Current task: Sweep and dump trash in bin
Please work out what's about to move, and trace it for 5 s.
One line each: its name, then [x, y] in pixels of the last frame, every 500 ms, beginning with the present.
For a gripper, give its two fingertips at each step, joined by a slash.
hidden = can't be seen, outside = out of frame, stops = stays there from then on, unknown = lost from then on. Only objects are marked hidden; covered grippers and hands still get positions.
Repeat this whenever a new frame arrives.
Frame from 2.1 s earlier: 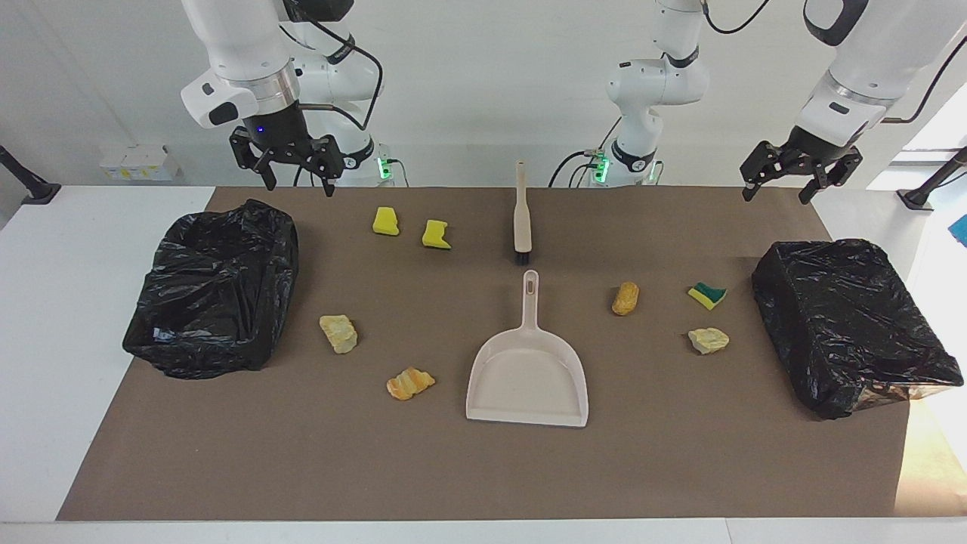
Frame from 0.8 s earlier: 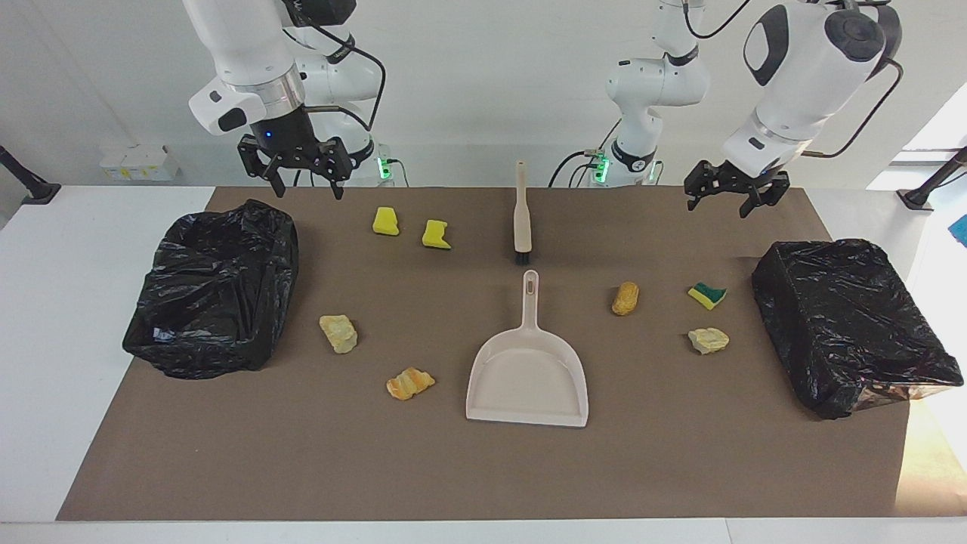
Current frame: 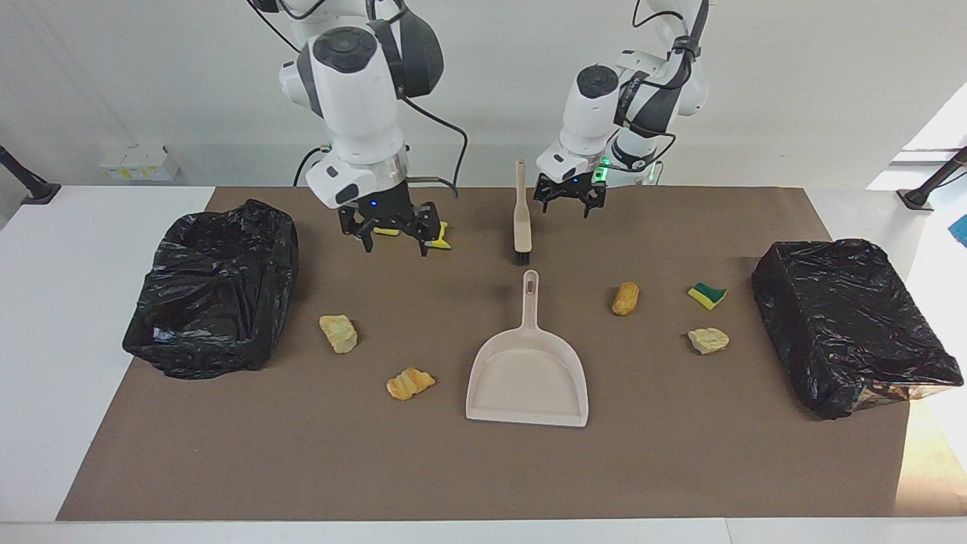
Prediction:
beige dustpan: [527, 366] [527, 366] [527, 366] [527, 366] [527, 366] [524, 373] [522, 372] [512, 350] [501, 315] [490, 293] [498, 298]
beige hand brush: [521, 216] [521, 216] hidden hidden hidden [603, 215] [675, 239] [717, 259] [708, 275] [660, 292] [624, 301]
brown bread roll: [626, 298] [626, 298] [626, 298] [626, 298] [626, 298] [626, 298] [626, 298] [626, 298] [626, 298] [618, 295] [594, 295]
green and yellow sponge: [707, 295] [707, 295] [707, 295] [707, 295] [707, 295] [707, 295] [707, 295] [707, 295] [691, 298] [643, 311] [598, 320]
pale pastry piece: [707, 340] [707, 340] [707, 340] [707, 340] [707, 340] [707, 340] [707, 340] [707, 340] [706, 341] [696, 357] [692, 363]
robot's left gripper: [546, 212]/[583, 216] [506, 193]/[541, 198] [506, 194]/[535, 198] [518, 197]/[527, 197] [535, 192]/[545, 191] [579, 191]/[588, 188] [651, 220]/[661, 216] [703, 249]/[712, 244] [693, 256]/[703, 252] [643, 273]/[653, 271] [610, 275]/[620, 275]
robot's right gripper: [372, 249]/[423, 253] [459, 290]/[505, 296] [501, 302]/[544, 306] [512, 307]/[555, 308] [518, 310]/[551, 312] [528, 314]/[542, 315] [521, 311]/[536, 312] [485, 295]/[500, 293] [453, 268]/[463, 259] [437, 276]/[441, 264] [449, 290]/[451, 278]

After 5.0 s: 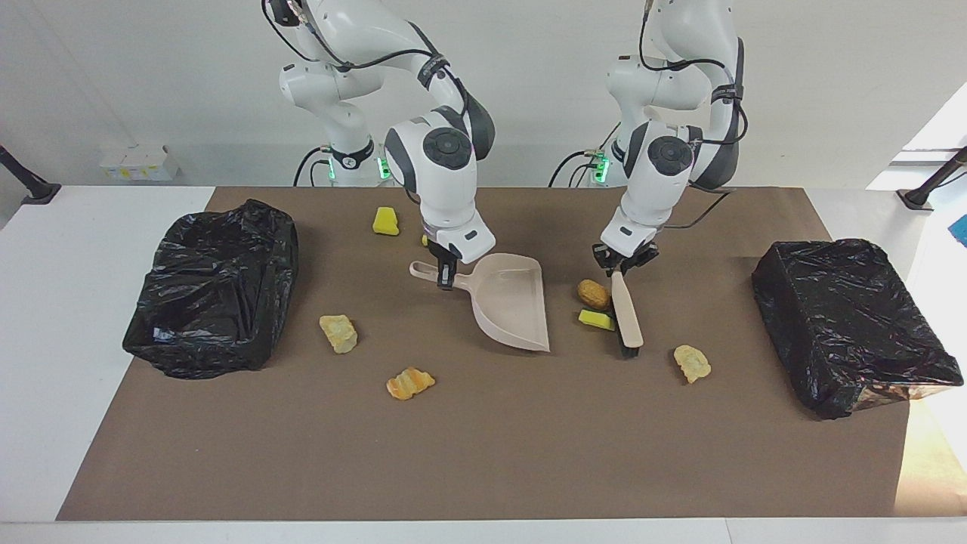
beige dustpan: [497, 298] [519, 299] [525, 293] [535, 292] [534, 289] [531, 290] [530, 289] [532, 287] [532, 287] [531, 287] [523, 292]
beige hand brush: [623, 301] [680, 316] [715, 328] [666, 327] [625, 310] [595, 294] [569, 273] [586, 255] [595, 234] [564, 251] [547, 260]
brown bread roll: [594, 295] [594, 295] [594, 295] [596, 295] [595, 291] [582, 278] [567, 263] [562, 263] [562, 263] [548, 264] [521, 275]
green and yellow sponge: [597, 319] [650, 347] [689, 340] [643, 334] [602, 314] [572, 298] [547, 283] [564, 280] [588, 271] [574, 288] [546, 304]
pale pastry piece: [692, 363] [693, 363] [695, 361] [651, 352] [611, 331] [582, 316] [550, 301] [548, 299] [543, 296] [541, 297] [521, 305]
robot's left gripper: [610, 275]/[620, 275] [664, 291]/[675, 291] [700, 306]/[711, 306] [657, 304]/[668, 305] [619, 280]/[630, 281] [583, 264]/[593, 265] [553, 249]/[563, 249] [566, 233]/[575, 231] [570, 217]/[578, 212] [543, 234]/[552, 231] [529, 240]/[539, 239]
robot's right gripper: [448, 290]/[450, 278] [469, 295]/[470, 283] [476, 295]/[476, 282] [488, 294]/[487, 282] [487, 292]/[485, 280] [483, 292]/[482, 280] [483, 291]/[481, 280] [484, 290]/[482, 279] [484, 291]/[482, 279] [483, 291]/[482, 279] [475, 293]/[473, 281]

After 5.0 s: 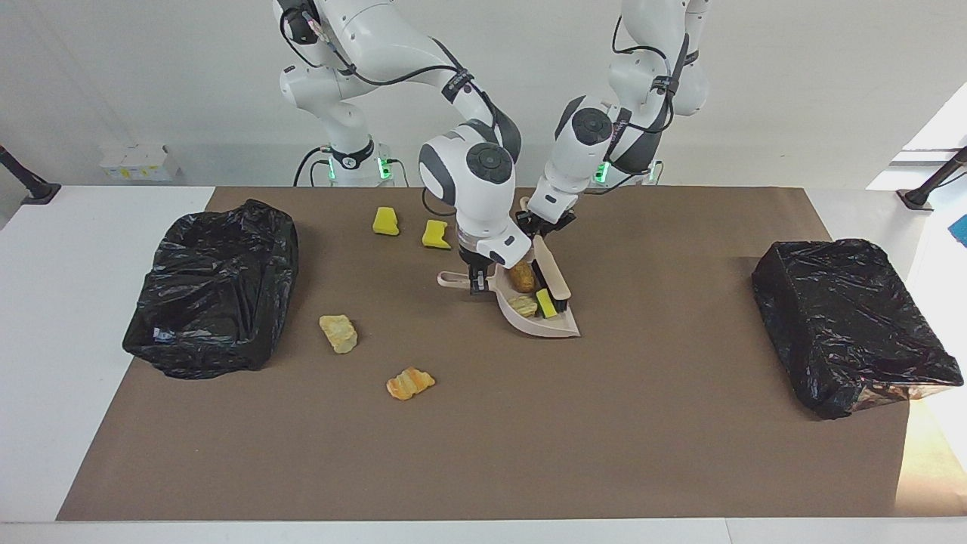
beige dustpan: [523, 292] [521, 293] [519, 294] [517, 293] [503, 293] [442, 280] [341, 268] [245, 257] [192, 255] [190, 265] [184, 263]
beige hand brush: [547, 260] [552, 252] [557, 245] [579, 246] [579, 247] [552, 231] [540, 226] [530, 222] stops
brown bread roll: [521, 275] [520, 276] [519, 276] [515, 277] [504, 276] [449, 263] [348, 252] [253, 240] [205, 235] [218, 251] [255, 267]
green and yellow sponge: [545, 304] [547, 302] [548, 301] [547, 299] [536, 298] [478, 288] [373, 275] [273, 264] [218, 266] [219, 286] [242, 295]
pale pastry piece: [521, 305] [519, 307] [517, 309] [515, 310] [502, 311] [440, 300] [333, 288] [231, 276] [174, 267] [179, 282] [210, 284]
robot's left gripper: [529, 240]/[539, 239] [541, 228]/[550, 226] [540, 219]/[549, 217] [559, 221]/[569, 218] [562, 227]/[572, 224] [535, 209]/[545, 208] [515, 202]/[524, 202] [516, 204]/[525, 203] [521, 221]/[555, 217] [588, 255]/[625, 250] [665, 274]/[709, 273]
robot's right gripper: [475, 293]/[474, 281] [473, 294]/[472, 282] [470, 296]/[469, 284] [464, 300]/[463, 287] [453, 302]/[452, 290] [388, 285]/[389, 272] [280, 276]/[284, 262] [167, 255]/[173, 242] [110, 236]/[118, 224] stops

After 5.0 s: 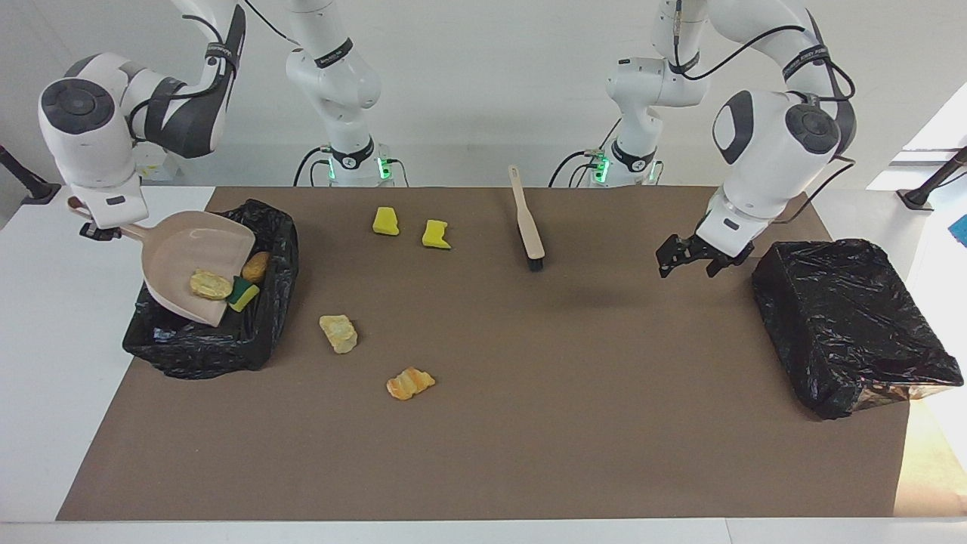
beige dustpan: [184, 263] [165, 251] [156, 247] [165, 244] [233, 273] [350, 292] [446, 322] [521, 349] [543, 347] stops
pale pastry piece: [210, 284] [193, 274] [211, 283] [213, 284] hidden [213, 284] stops
robot's left gripper: [664, 274]/[708, 274] [697, 234]/[745, 235] [728, 208]/[778, 210] [752, 213]/[803, 215] [736, 219]/[788, 222] stops
robot's right gripper: [114, 234]/[123, 221] [91, 215]/[101, 202] [85, 208]/[94, 195] [94, 194]/[107, 182] [169, 216]/[184, 207] [314, 231]/[331, 226] [426, 257]/[442, 256] [515, 288]/[529, 288] [536, 290]/[550, 290] [538, 292]/[553, 292] [523, 291]/[563, 291]

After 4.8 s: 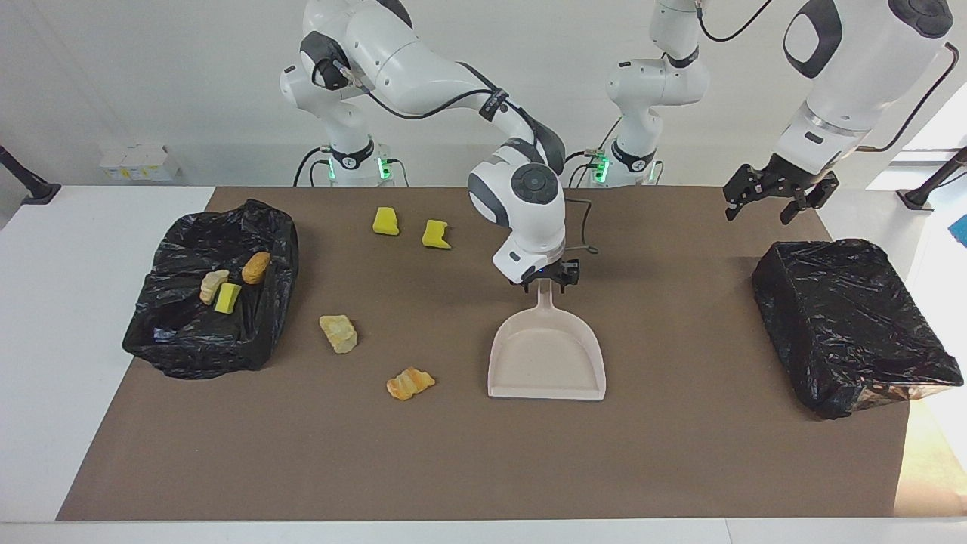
beige hand brush: hidden hidden [527, 222] [527, 222] [527, 222] [527, 222] [527, 222] [513, 215] [463, 206] [435, 201] [456, 209]
robot's left gripper: [732, 216]/[783, 220] [733, 216]/[783, 219] [734, 216]/[785, 219] [734, 216]/[785, 219] [727, 213]/[777, 216] [723, 214]/[773, 218] [721, 215]/[770, 220] [722, 218]/[772, 223] [671, 260]/[719, 266] [574, 295]/[618, 299] [524, 280]/[564, 283]
robot's right gripper: [529, 291]/[560, 291] [507, 287]/[551, 289] [496, 215]/[542, 215] [492, 188]/[532, 186] [496, 185]/[532, 181] [498, 193]/[532, 188] [506, 195]/[525, 192] [507, 186]/[517, 185] [461, 170]/[472, 172] [456, 170]/[464, 175] [483, 188]/[489, 195]

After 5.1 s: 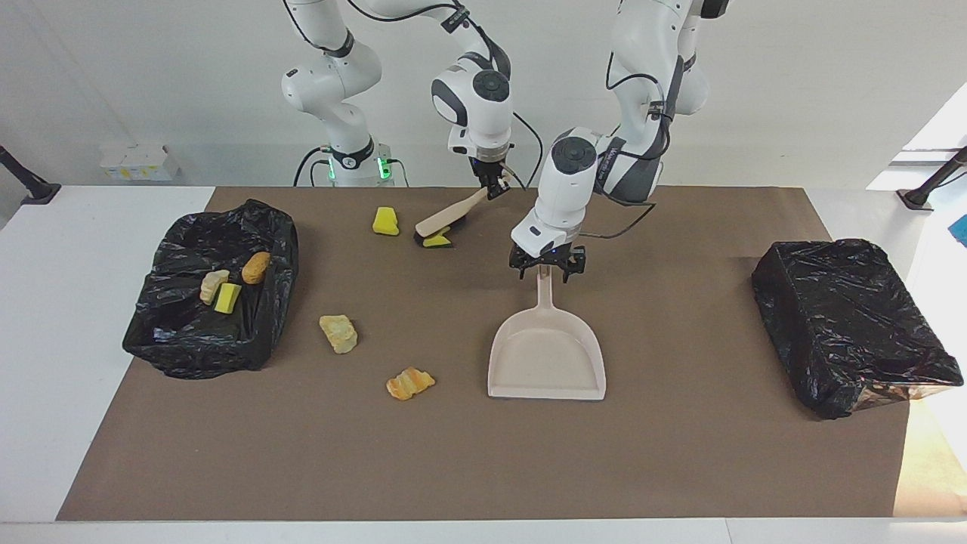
beige dustpan: [545, 345] [545, 345] [539, 347] [552, 359] [552, 363] [551, 363] [548, 363] [547, 363] [555, 364] [590, 368] [607, 356]
beige hand brush: [459, 210] [431, 249] [418, 250] [407, 229] [403, 243] [419, 266] [403, 267] [390, 228] [391, 187] [394, 175] [398, 189]
notched yellow sponge piece: [437, 236] [412, 279] [408, 285] [399, 264] [393, 282] [412, 308] [423, 300] [422, 292] stops
robot's left gripper: [523, 278]/[562, 281] [525, 275]/[555, 278] [530, 281]/[544, 282] [551, 291]/[565, 294] [552, 292]/[574, 296] [551, 292]/[572, 296] [554, 294]/[569, 297] [554, 294]/[568, 296] [557, 294]/[570, 298] [619, 298]/[632, 305] [655, 294]/[667, 304]
robot's right gripper: [486, 192]/[491, 198] [464, 230]/[470, 237] [447, 220]/[455, 226] [434, 195]/[442, 202] [435, 214]/[442, 221] [452, 236]/[460, 243] [435, 234]/[443, 239] [416, 190]/[425, 197] [425, 152]/[432, 159] [425, 145]/[430, 152] [429, 167]/[433, 174]

